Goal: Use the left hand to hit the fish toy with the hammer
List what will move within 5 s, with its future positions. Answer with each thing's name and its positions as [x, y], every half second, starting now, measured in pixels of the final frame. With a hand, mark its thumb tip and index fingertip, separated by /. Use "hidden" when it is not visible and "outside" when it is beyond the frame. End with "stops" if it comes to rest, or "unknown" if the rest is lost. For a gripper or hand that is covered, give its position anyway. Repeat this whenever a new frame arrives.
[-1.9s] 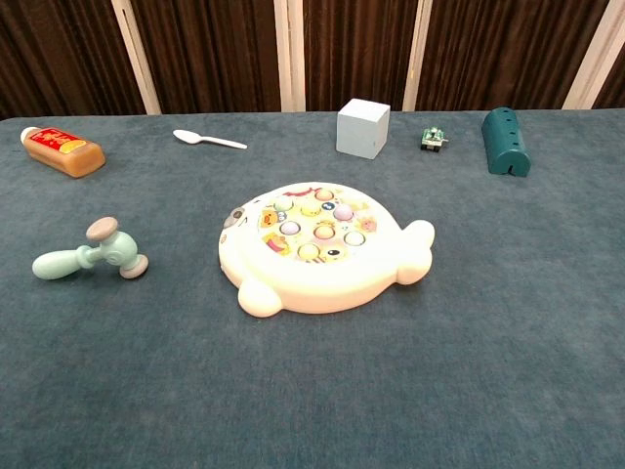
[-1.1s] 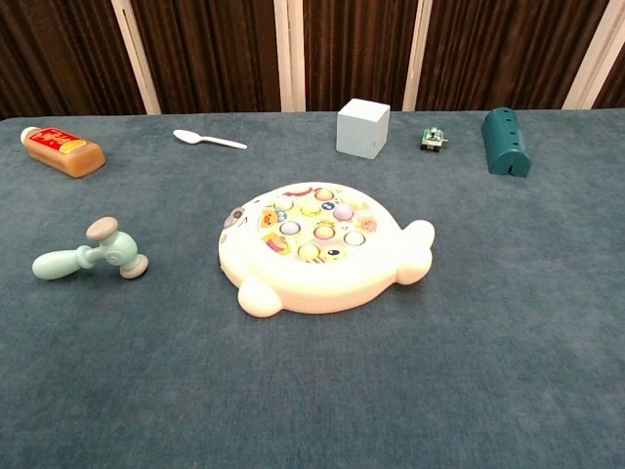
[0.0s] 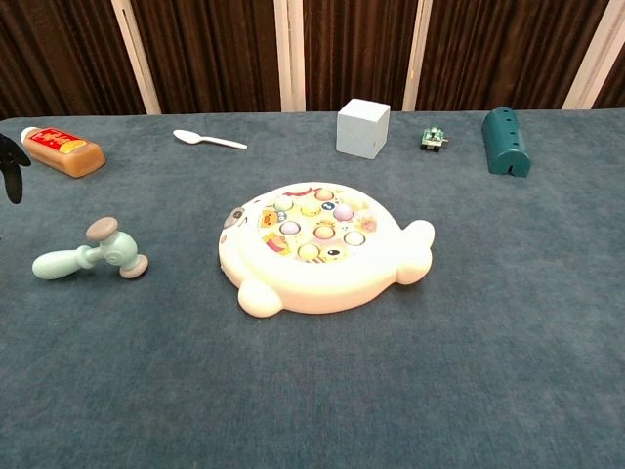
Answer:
mint green toy hammer: [96, 254] [96, 254] [96, 254] [96, 254] [97, 252] [99, 246] [104, 235] [112, 223] [149, 183] [211, 150] [246, 154]
left robot hand: [0, 237]/[17, 202] [52, 244]/[63, 223] [77, 253]/[86, 223] [97, 260]/[103, 226] [101, 260]/[106, 227] [103, 254]/[106, 225] [109, 242]/[109, 215] [120, 231]/[115, 212] [157, 191]/[149, 175] [221, 156]/[214, 141] [259, 160]/[258, 145]

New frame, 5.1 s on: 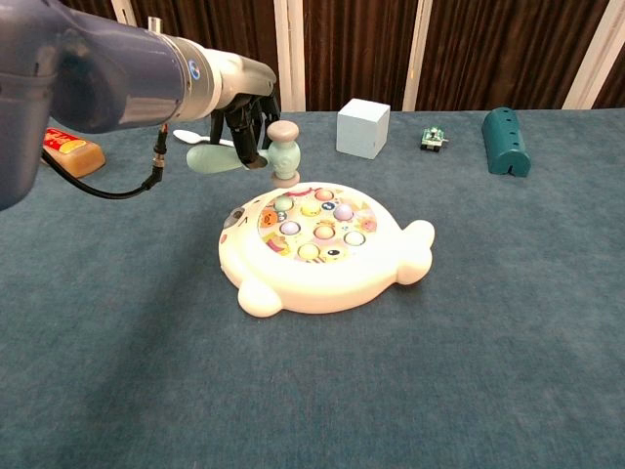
mint green toy hammer: [252, 156] [237, 165] [239, 177] [268, 157] [275, 172] [274, 181] [280, 175] [222, 160] [115, 188] [82, 229] [95, 248]
left robot hand: [266, 162]/[266, 148] [251, 171]/[251, 156] [252, 183]/[253, 168] [281, 162]/[280, 149] [289, 179]/[289, 164] [287, 188]/[288, 173] [294, 181]/[293, 167] [236, 166]/[234, 150] [127, 195]/[123, 177] [91, 237]/[88, 219] [103, 257]/[105, 234]

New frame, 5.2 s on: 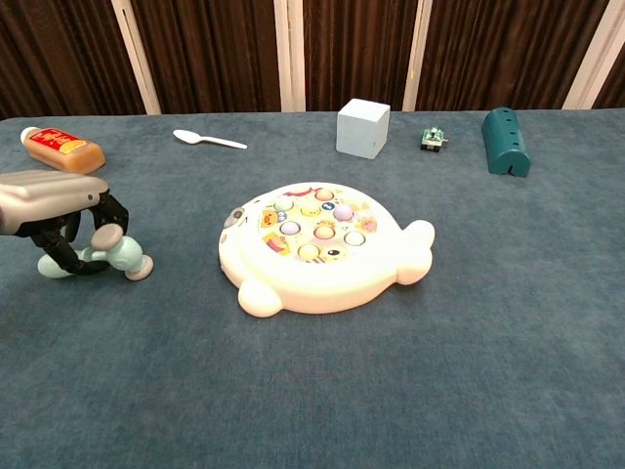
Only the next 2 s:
left robot hand: [107, 265]/[111, 239] [92, 281]/[106, 253] [101, 267]/[108, 242] [103, 262]/[110, 237] [103, 259]/[110, 233]

